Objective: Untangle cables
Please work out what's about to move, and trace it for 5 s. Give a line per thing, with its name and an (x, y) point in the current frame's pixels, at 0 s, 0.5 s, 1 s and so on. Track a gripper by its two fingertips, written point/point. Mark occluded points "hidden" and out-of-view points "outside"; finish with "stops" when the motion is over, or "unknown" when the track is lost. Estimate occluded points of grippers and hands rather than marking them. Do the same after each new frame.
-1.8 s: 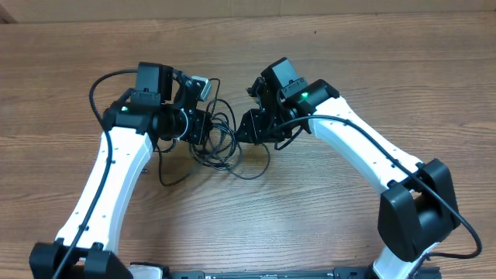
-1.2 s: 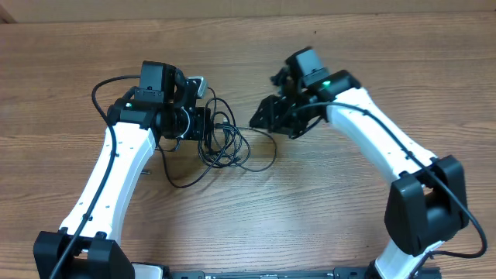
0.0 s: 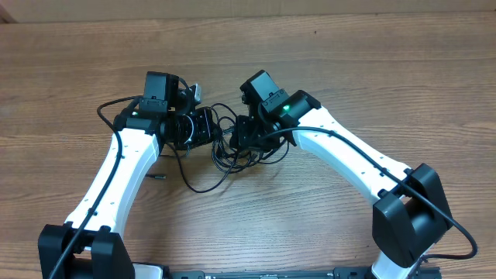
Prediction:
tangled black cables: (230, 150) (233, 150) (235, 151) (236, 151) (234, 147) (230, 142) (229, 139) (233, 133) (226, 126) (227, 134) (229, 141)
robot's left gripper: (220, 132)/(221, 132) (225, 133)/(225, 133) (228, 133)/(228, 133) (229, 132)/(229, 131) (221, 130)/(221, 130) (212, 128)/(213, 128) (211, 122)/(211, 122) (213, 113)/(213, 113) (209, 110)/(209, 110) (211, 121)/(211, 121) (217, 127)/(217, 127)
robot's right gripper: (233, 145)/(243, 146) (238, 143)/(245, 144) (242, 145)/(247, 145) (247, 146)/(247, 146) (242, 146)/(242, 146) (246, 136)/(246, 136) (256, 144)/(256, 144) (261, 158)/(261, 158) (252, 160)/(269, 163) (263, 152)/(275, 154) (263, 151)/(267, 151)

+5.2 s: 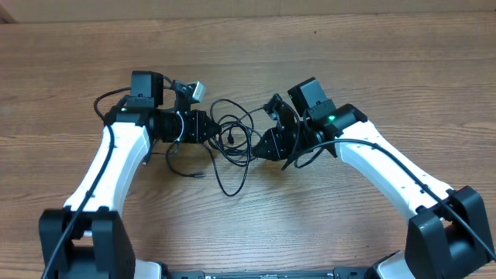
tangled black cables: (230, 144) (235, 144) (237, 145) (238, 145) (239, 146) (240, 146) (242, 147) (245, 150) (248, 153) (249, 156) (251, 158)
robot's left gripper: (220, 130)/(220, 130) (224, 133)/(229, 132) (208, 144)/(221, 139) (216, 150)/(236, 143) (216, 139)/(232, 133) (222, 139)/(232, 136) (230, 136)/(230, 136) (246, 130)/(246, 130) (254, 137)/(255, 137) (267, 140)/(267, 140) (265, 139)/(265, 139)
robot's right gripper: (255, 153)/(258, 152) (246, 148)/(257, 143) (252, 142)/(267, 138) (266, 140)/(288, 138) (283, 129)/(310, 131) (283, 131)/(312, 134) (279, 126)/(307, 129) (272, 130)/(289, 130) (271, 133)/(288, 132) (273, 140)/(290, 139) (268, 139)/(293, 137)

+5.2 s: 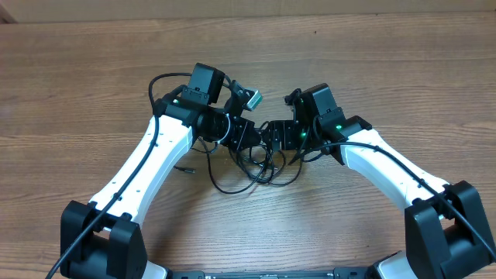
tangled black cables: (252, 159) (251, 159) (252, 158) (256, 157) (257, 157) (256, 157) (258, 157) (262, 158) (265, 159) (254, 148) (250, 147)
robot's left gripper: (259, 140)/(259, 140) (254, 139)/(254, 139) (257, 139)/(257, 139) (262, 140)/(262, 140) (222, 108)/(222, 108) (194, 108)/(207, 110) (223, 127)/(253, 131) (232, 138)/(256, 139) (250, 138)/(250, 138) (250, 114)/(250, 114) (248, 130)/(248, 130)
robot's right gripper: (263, 138)/(288, 136) (266, 140)/(290, 138) (270, 138)/(294, 136) (274, 143)/(299, 142) (293, 140)/(320, 141) (288, 140)/(319, 142) (301, 137)/(332, 144) (301, 138)/(332, 144) (293, 139)/(322, 147) (282, 144)/(309, 148) (282, 147)/(301, 148)

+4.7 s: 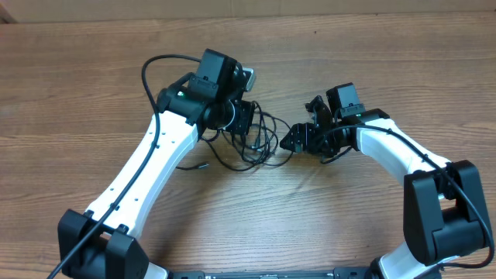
tangled black cables: (248, 142) (253, 148) (259, 150) (258, 150) (258, 149) (258, 148) (257, 147) (256, 145) (255, 143) (249, 139) (240, 137)
robot's left gripper: (248, 121)/(248, 121) (250, 131)/(250, 131) (247, 123)/(247, 123) (248, 125)/(248, 125) (248, 124)/(248, 124) (248, 124)/(248, 124) (243, 125)/(244, 125) (238, 124)/(238, 124) (231, 123)/(231, 123) (220, 121)/(220, 121) (207, 119)/(207, 119)
robot's right gripper: (282, 146)/(302, 148) (280, 150)/(298, 150) (273, 149)/(289, 145) (277, 148)/(286, 146) (277, 144)/(285, 142) (279, 152)/(281, 152) (276, 141)/(276, 141) (288, 134)/(288, 134) (305, 131)/(305, 131) (312, 126)/(312, 126) (318, 144)/(318, 144)

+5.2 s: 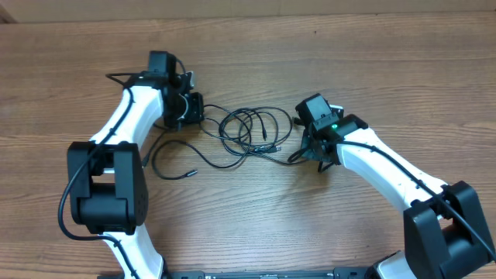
tangled black cables: (236, 137) (229, 138) (227, 137) (227, 136) (228, 137) (227, 140) (227, 143) (227, 146) (232, 150) (238, 152) (242, 153)
robot's left gripper: (201, 118)/(201, 118) (189, 116)/(190, 116) (183, 116)/(184, 116) (191, 122)/(215, 116) (207, 120)/(213, 119) (223, 121)/(223, 121) (228, 117)/(228, 117) (224, 128)/(224, 128) (230, 131)/(230, 131) (243, 133)/(243, 134) (255, 137)/(255, 138)
robot's right gripper: (319, 151)/(319, 151) (320, 159)/(320, 159) (316, 157)/(316, 157) (307, 156)/(319, 159) (298, 151)/(317, 156) (295, 146)/(300, 147) (271, 146)/(281, 147) (268, 135)/(274, 138) (272, 134)/(288, 142) (269, 120)/(276, 131) (269, 111)/(273, 130)

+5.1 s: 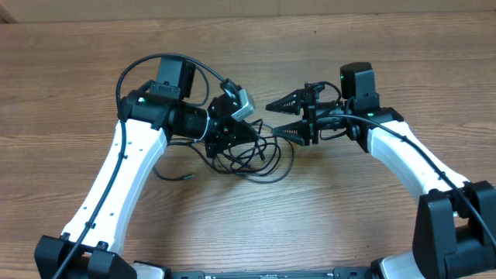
robot's left gripper: (256, 136)/(256, 137) (256, 137)/(256, 138) (250, 140)/(250, 140) (252, 134)/(252, 134) (261, 139)/(261, 139) (250, 140)/(257, 154) (221, 139)/(245, 139) (230, 145)/(251, 140) (223, 144)/(237, 137) (216, 145)/(234, 127) (219, 138)/(236, 119)
robot's right gripper: (267, 112)/(272, 131) (256, 125)/(257, 129) (258, 116)/(263, 126) (252, 119)/(260, 138) (257, 127)/(257, 127) (260, 121)/(260, 121) (263, 125)/(263, 125) (265, 126)/(265, 126) (266, 130)/(266, 130) stops

